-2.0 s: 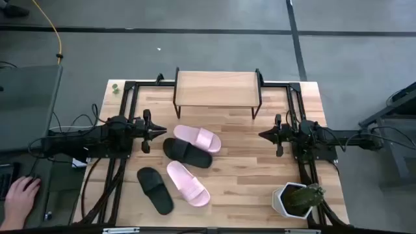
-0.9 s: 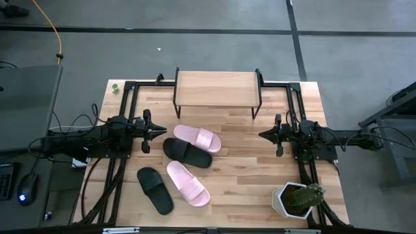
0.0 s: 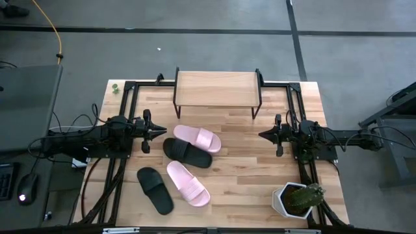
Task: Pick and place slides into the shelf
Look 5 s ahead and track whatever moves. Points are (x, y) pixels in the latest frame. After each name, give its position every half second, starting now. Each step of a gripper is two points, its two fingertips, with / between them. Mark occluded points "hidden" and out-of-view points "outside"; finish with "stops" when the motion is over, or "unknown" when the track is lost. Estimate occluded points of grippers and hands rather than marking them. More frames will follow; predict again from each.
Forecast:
robot's left gripper: (167, 130)/(167, 132) (167, 130)/(167, 132) (167, 130)/(167, 132) (167, 130)/(167, 132) (167, 130)/(167, 132) (167, 130)/(167, 132) (167, 130)/(167, 132) (167, 130)/(167, 131) (167, 127)/(167, 129) (164, 124)/(164, 126) (144, 109)/(144, 111)
robot's right gripper: (258, 135)/(258, 134) (258, 135)/(258, 134) (258, 135)/(258, 134) (258, 135)/(258, 134) (258, 135)/(258, 134) (258, 135)/(258, 135) (258, 135)/(258, 135) (258, 134)/(258, 134) (258, 135)/(258, 135) (262, 132)/(262, 132) (279, 118)/(279, 118)

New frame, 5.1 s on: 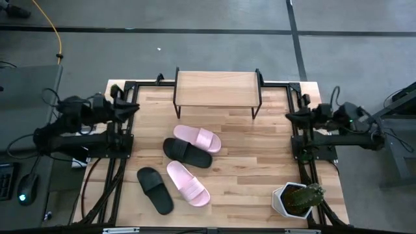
robot's left gripper: (140, 105)/(140, 107) (141, 94)/(141, 96) (138, 86)/(138, 89) (137, 86)/(137, 88) (138, 88)/(138, 90) (139, 88)/(138, 90) (139, 88)/(138, 90) (139, 88)/(138, 90) (139, 88)/(138, 90) (141, 88)/(141, 90) (149, 95)/(149, 97)
robot's right gripper: (284, 115)/(284, 115) (293, 111)/(293, 111) (293, 88)/(293, 88) (273, 80)/(273, 80) (246, 92)/(246, 92) (230, 109)/(230, 109) (223, 114)/(223, 114) (216, 123)/(216, 123) (213, 126)/(213, 126) (212, 126)/(212, 126) (211, 131)/(211, 131)

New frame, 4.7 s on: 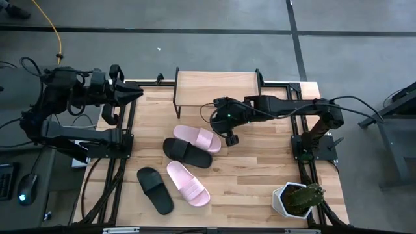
robot's left gripper: (145, 91)/(145, 93) (149, 95)/(149, 97) (154, 101)/(154, 103) (168, 110)/(168, 111) (172, 121)/(172, 123) (177, 131)/(177, 133) (173, 137)/(176, 142) (169, 138)/(173, 144) (171, 149)/(173, 153) (174, 147)/(176, 152) (177, 148)/(179, 152)
robot's right gripper: (212, 127)/(212, 127) (211, 133)/(211, 133) (213, 120)/(213, 120) (218, 111)/(218, 111) (220, 110)/(220, 109) (219, 110)/(219, 110) (220, 114)/(220, 114) (220, 115)/(220, 115) (220, 118)/(220, 118) (219, 118)/(219, 118) (219, 124)/(219, 124)

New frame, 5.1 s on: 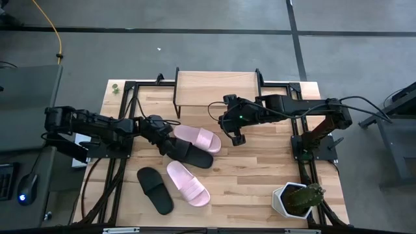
black slide sandal: (189, 153) (190, 153) (190, 153) (192, 153) (196, 153) (199, 153) (198, 156) (197, 158) (196, 162) (194, 169) (193, 171)
robot's left gripper: (178, 148)/(180, 153) (179, 148)/(181, 152) (180, 149)/(180, 150) (180, 151)/(180, 151) (184, 151)/(184, 151) (187, 149)/(187, 149) (187, 149)/(187, 150) (185, 149)/(185, 149) (180, 154)/(179, 154) (178, 161)/(178, 161) (178, 161)/(178, 161)
robot's right gripper: (218, 123)/(218, 123) (218, 119)/(218, 119) (217, 118)/(217, 118) (217, 117)/(217, 117) (219, 113)/(219, 113) (224, 113)/(224, 113) (225, 133)/(225, 133) (230, 151)/(230, 151) (228, 162)/(227, 162) (224, 177)/(219, 172) (219, 184)/(213, 179)

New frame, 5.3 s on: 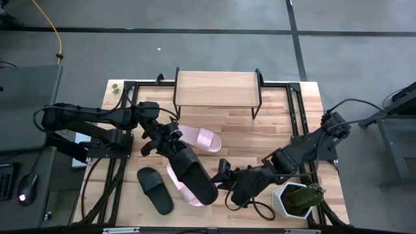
black slide sandal: (192, 172) (193, 172) (194, 172) (192, 172) (193, 172) (194, 168) (198, 161) (203, 143) (209, 120) (216, 104) (223, 86)
robot's left gripper: (178, 161)/(177, 161) (179, 161)/(178, 161) (180, 160)/(179, 160) (180, 160)/(179, 160) (182, 158)/(179, 160) (185, 155)/(179, 161) (189, 137)/(185, 147) (189, 120)/(188, 130) (191, 117)/(190, 128) stops
robot's right gripper: (217, 187)/(211, 182) (215, 188)/(209, 183) (214, 190)/(208, 186) (213, 190)/(210, 188) (211, 188)/(210, 187) (210, 184)/(209, 182) (210, 177)/(209, 176) (212, 161)/(211, 159) (220, 136)/(219, 134) (221, 122)/(221, 120) (229, 101)/(229, 99)

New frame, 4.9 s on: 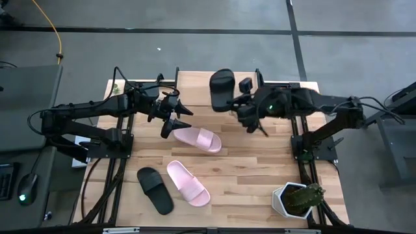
black slide sandal: (222, 90) (228, 72) (225, 70) (223, 68) (222, 58) (221, 43) (222, 39) (226, 47) (231, 53) (236, 57) (235, 68)
robot's right gripper: (228, 105)/(227, 103) (235, 85)/(234, 83) (238, 76)/(238, 74) (233, 79)/(233, 77) (226, 63)/(226, 60) (226, 49)/(227, 47) (226, 51)/(227, 49) (229, 58)/(229, 55) (230, 64)/(230, 62) (240, 68)/(240, 67) (240, 83)/(240, 81)

